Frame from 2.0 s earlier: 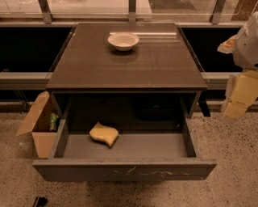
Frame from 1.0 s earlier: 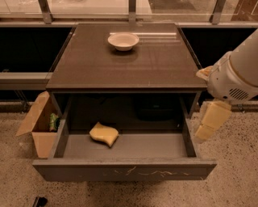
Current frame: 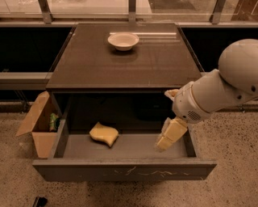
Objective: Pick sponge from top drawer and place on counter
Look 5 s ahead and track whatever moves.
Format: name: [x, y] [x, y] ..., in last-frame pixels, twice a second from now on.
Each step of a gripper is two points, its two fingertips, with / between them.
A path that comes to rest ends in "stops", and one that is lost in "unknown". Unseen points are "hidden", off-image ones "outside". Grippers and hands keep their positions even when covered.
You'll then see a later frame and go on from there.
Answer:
robot gripper: [158, 150]/[165, 93] [155, 149]/[161, 96] [141, 148]/[150, 100] [131, 146]/[142, 103] [124, 143]/[137, 103] [115, 145]/[128, 105] [107, 147]/[119, 107] [105, 150]/[115, 111] [102, 153]/[113, 114] [102, 148]/[111, 118] [102, 138]/[105, 126]

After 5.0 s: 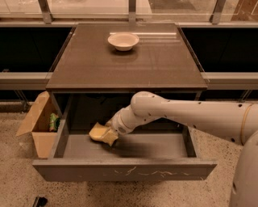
yellow sponge: [103, 134] [104, 129] [114, 118] [124, 106] [129, 97] [136, 83] [147, 60] [154, 49] [155, 44] [154, 48] [154, 56]
robot gripper: [102, 138]/[105, 126] [102, 133]/[104, 122] [113, 122]/[115, 110] [124, 111]/[126, 97] [129, 102]/[132, 88] [136, 89]/[139, 74] [147, 66]/[151, 51] [153, 54]/[158, 42] [155, 48]/[159, 37] [154, 51]/[159, 39] [155, 58]/[166, 36]

